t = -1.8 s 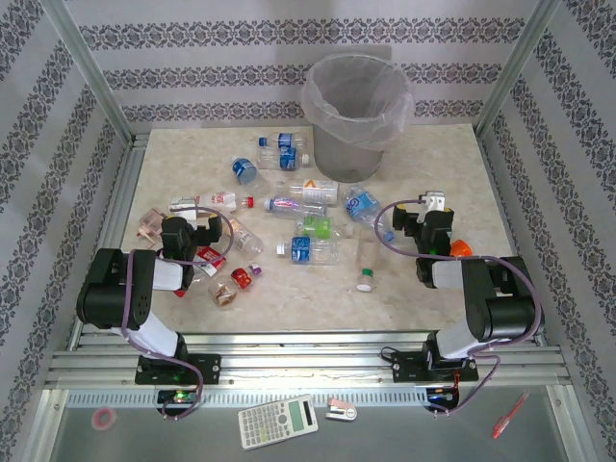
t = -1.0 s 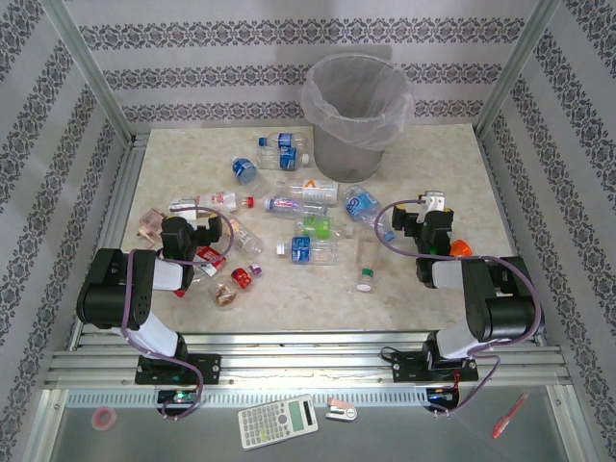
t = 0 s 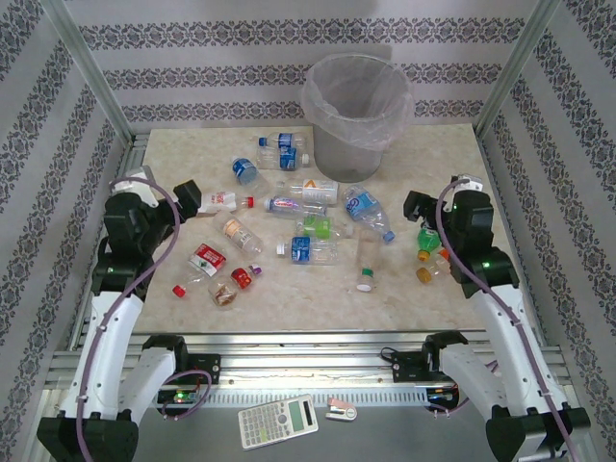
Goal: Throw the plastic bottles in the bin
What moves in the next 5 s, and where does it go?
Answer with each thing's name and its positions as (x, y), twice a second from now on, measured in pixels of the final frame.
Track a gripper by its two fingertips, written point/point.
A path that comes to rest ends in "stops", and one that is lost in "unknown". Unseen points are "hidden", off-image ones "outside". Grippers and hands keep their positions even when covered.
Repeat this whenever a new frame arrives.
orange-label bottle: (445, 262) (445, 262) (445, 262) (445, 266) (446, 270) (441, 246) (431, 206) (419, 165) (411, 138) (415, 151) (422, 173)
green bottle with yellow cap: (431, 233) (431, 233) (431, 233) (428, 231) (425, 229) (427, 230) (431, 233) (438, 235) (449, 240) (462, 246) (470, 250)
robot's left gripper: (155, 194)/(190, 184) (208, 202)/(241, 200) (233, 209)/(267, 213) (229, 209)/(264, 214) (227, 208)/(262, 212) (227, 208)/(262, 212) (235, 199)/(269, 203) stops
robot's right gripper: (416, 196)/(451, 207) (438, 231)/(465, 257) (451, 252)/(467, 274) (448, 251)/(461, 272) (447, 260)/(457, 276) (452, 247)/(461, 264) (450, 200)/(457, 218) (417, 141)/(426, 158) (413, 113)/(421, 131) (410, 132)/(418, 150) (430, 172)/(440, 188)

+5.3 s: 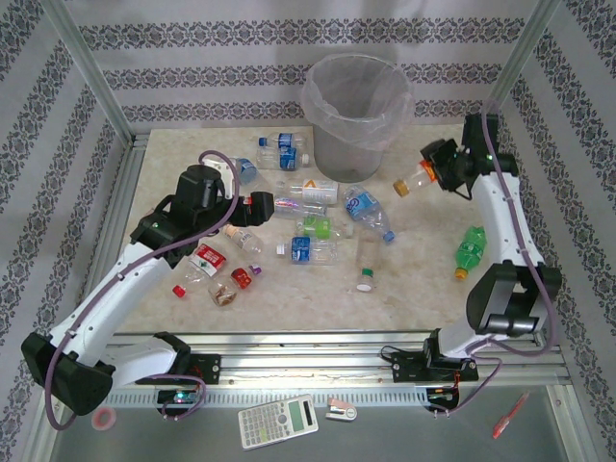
orange-label bottle: (424, 172) (374, 131) (361, 131) (358, 141) stops
green bottle with yellow cap: (471, 251) hidden hidden (456, 244) (459, 246) (464, 249) (465, 249) (463, 248) (458, 243) (451, 228) (446, 188)
robot's left gripper: (235, 197)/(269, 200) (237, 192)/(272, 195) (238, 184)/(273, 187) (245, 173)/(279, 178) (245, 170)/(279, 175) (242, 167)/(275, 175) (248, 170)/(279, 181) (261, 185)/(286, 200) (264, 191)/(288, 205) (256, 183)/(283, 196) (251, 175)/(280, 185)
robot's right gripper: (425, 156)/(435, 173) (387, 31)/(396, 61) (412, 70)/(427, 102) (445, 150)/(468, 179) (452, 223)/(475, 251) (456, 242)/(475, 265) (453, 246)/(470, 265) (451, 245)/(464, 261) (444, 241)/(457, 257) (441, 228)/(451, 244) (432, 185)/(442, 202)

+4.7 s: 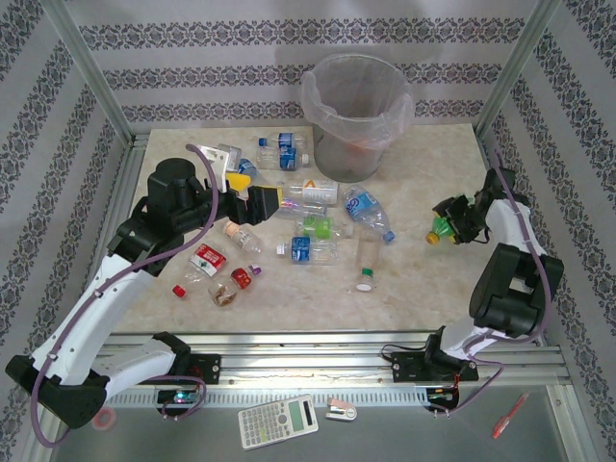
green bottle with yellow cap: (449, 220) (444, 167) (431, 127) (417, 99) (408, 82) (417, 104) (427, 127) (417, 120) (396, 93) (374, 66) (362, 79)
robot's left gripper: (251, 180)/(280, 191) (253, 173)/(282, 183) (251, 171)/(281, 180) (251, 171)/(282, 179) (249, 171)/(280, 177) (251, 172)/(282, 177) (252, 173)/(284, 178) (252, 173)/(284, 178) (250, 175)/(282, 179) (251, 176)/(283, 181) (253, 178)/(285, 183)
robot's right gripper: (436, 215)/(446, 232) (428, 163)/(437, 180) (417, 124)/(424, 142) (400, 82)/(405, 100) (392, 72)/(397, 91) (393, 81)/(399, 99) (404, 119)/(413, 137) (418, 156)/(428, 174) (422, 170)/(431, 187) (389, 24)/(396, 52) (380, 34)/(388, 65)

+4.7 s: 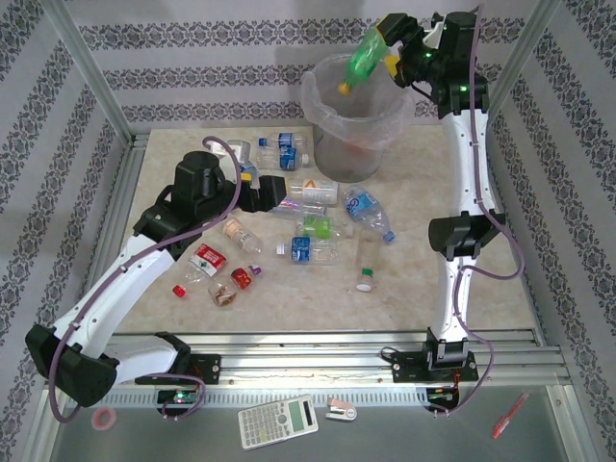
green bottle with yellow cap: (366, 56) (359, 94) (352, 133) (347, 156) stops
clear bottle with green neck band: (367, 261) (367, 261) (367, 261) (366, 260) (365, 259) (364, 258) (363, 250) (362, 233) (361, 216) (361, 181) (361, 118)
robot's right gripper: (380, 27)/(387, 57) (381, 30)/(389, 62) (378, 46)/(392, 76) (353, 177)/(377, 196) (349, 241)/(377, 252) (353, 254)/(377, 259) (354, 254)/(374, 258) (356, 253)/(373, 256) (355, 235)/(372, 239) (352, 171)/(365, 178) (355, 107)/(363, 118)

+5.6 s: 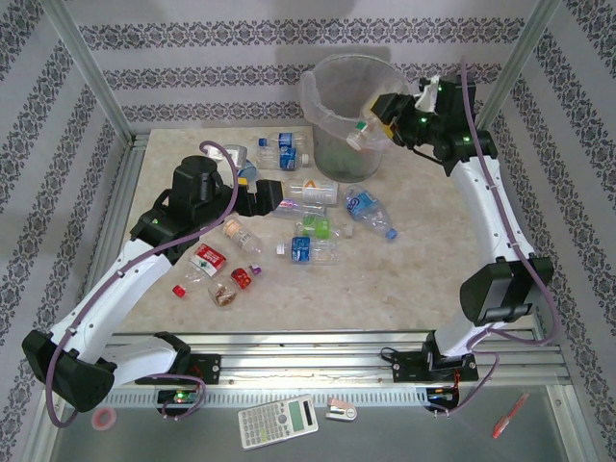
clear bottle with green neck band: (373, 115) (401, 169) (393, 125) (364, 59) (345, 104) (352, 135) (350, 142) stops
robot's left gripper: (248, 182)/(280, 186) (248, 182)/(280, 187) (249, 182)/(281, 186) (255, 182)/(286, 186) (255, 182)/(286, 185) (261, 181)/(291, 185) (261, 181)/(292, 185) (261, 178)/(292, 183) (259, 178)/(291, 183) (254, 177)/(286, 182) (251, 179)/(283, 183)
robot's right gripper: (372, 108)/(380, 121) (397, 160)/(407, 174) (405, 143)/(414, 158) (380, 30)/(389, 58) (387, 51)/(400, 80) (382, 84)/(398, 111) (386, 115)/(408, 136) (394, 156)/(417, 175) (389, 180)/(413, 196) (382, 200)/(406, 214) (363, 206)/(387, 216)

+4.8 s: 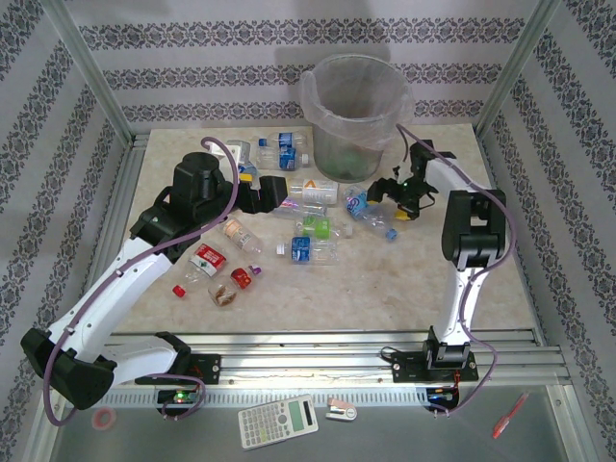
blue-label bottle with blue cap: (369, 211) (369, 213) (381, 222) (390, 224) (394, 201) (396, 161) (396, 133) (396, 121) (397, 121) (404, 172) (405, 143)
robot's right gripper: (370, 203)/(395, 215) (360, 210)/(383, 218) (370, 221)/(381, 224) (377, 224)/(388, 228) (387, 207)/(396, 213) (386, 152)/(393, 159) (385, 124)/(390, 132) (386, 112)/(391, 120) (386, 106)/(392, 115) (398, 162)/(404, 171) (406, 191)/(413, 199)

